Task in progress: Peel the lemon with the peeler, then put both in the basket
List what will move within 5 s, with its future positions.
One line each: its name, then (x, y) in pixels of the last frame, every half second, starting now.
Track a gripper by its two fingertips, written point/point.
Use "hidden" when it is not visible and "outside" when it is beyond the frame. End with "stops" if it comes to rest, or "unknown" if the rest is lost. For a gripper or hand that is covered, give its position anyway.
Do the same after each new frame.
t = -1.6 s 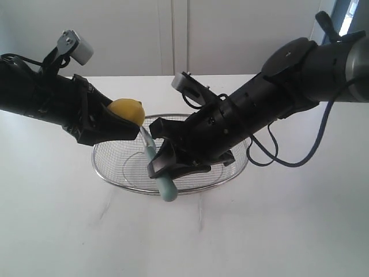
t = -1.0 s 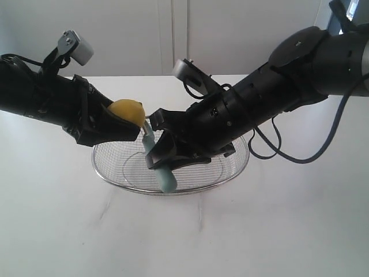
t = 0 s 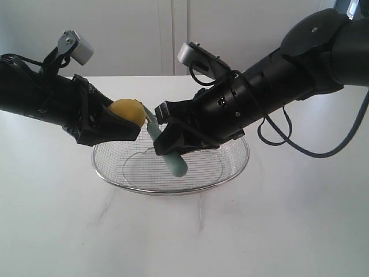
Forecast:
yellow lemon: (126, 115) (126, 115) (126, 115) (126, 115) (107, 105) (76, 88) (77, 89) (77, 89) (77, 87) (70, 89) (70, 89)
teal peeler: (163, 140) (165, 117) (168, 94) (189, 68) (208, 70) (223, 68) (216, 83) (219, 100) (206, 94) (205, 125) (209, 138)
robot's left gripper: (127, 118)/(141, 134) (127, 118)/(141, 134) (127, 118)/(141, 134) (127, 118)/(141, 134) (115, 111)/(130, 127) (70, 90)/(92, 109) (71, 91)/(93, 110) (71, 91)/(93, 110) (70, 90)/(93, 108) (64, 89)/(87, 111) (64, 89)/(87, 110)
robot's right gripper: (156, 149)/(169, 151) (157, 148)/(170, 150) (158, 120)/(172, 122) (190, 88)/(205, 86) (209, 97)/(223, 91) (227, 92)/(240, 83) (213, 106)/(227, 102) (216, 114)/(229, 110) (203, 108)/(215, 105) (202, 137)/(214, 134) (206, 149)/(217, 146)

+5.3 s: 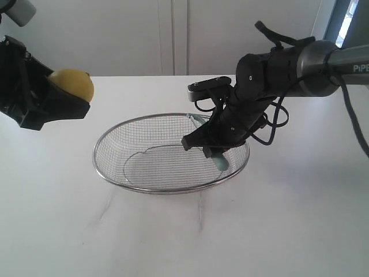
yellow lemon: (70, 89) (70, 89) (70, 89) (70, 89) (70, 89) (74, 83) (90, 84) (125, 102) (140, 127) (142, 145) (149, 152)
teal peeler: (209, 142) (209, 151) (208, 154) (198, 157) (191, 159) stops
robot's left gripper: (64, 89)/(87, 110) (64, 89)/(87, 110) (64, 89)/(87, 110) (64, 89)/(87, 110) (64, 89)/(87, 110) (70, 85)/(93, 104) (80, 83)/(106, 94) (128, 100)/(153, 107) (134, 131)/(158, 138) (138, 148)/(160, 154) (138, 148)/(163, 154)
robot's right gripper: (206, 154)/(218, 150) (207, 164)/(218, 161) (206, 166)/(218, 161) (199, 154)/(222, 146) (202, 108)/(226, 101) (234, 102)/(234, 102) (235, 106)/(236, 106) stops

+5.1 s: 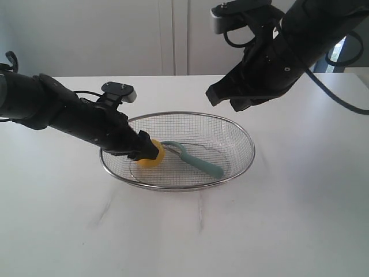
robot's left gripper: (138, 147)/(163, 153) (139, 116)/(141, 116) (121, 105)/(123, 105) (121, 105)/(123, 106) (102, 62)/(104, 63) (4, 142)/(7, 142) outside outside outside outside outside

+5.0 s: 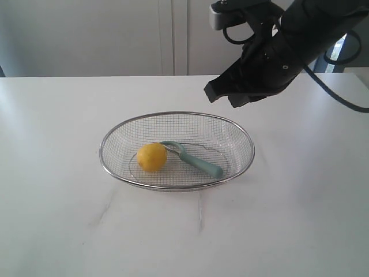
robot's right gripper: (234, 102)/(234, 102) (234, 102)/(234, 102) (234, 102)/(234, 102) (234, 102)/(234, 102) (234, 102)/(234, 102) (234, 102)/(234, 102) (253, 54)/(253, 54) outside outside stops

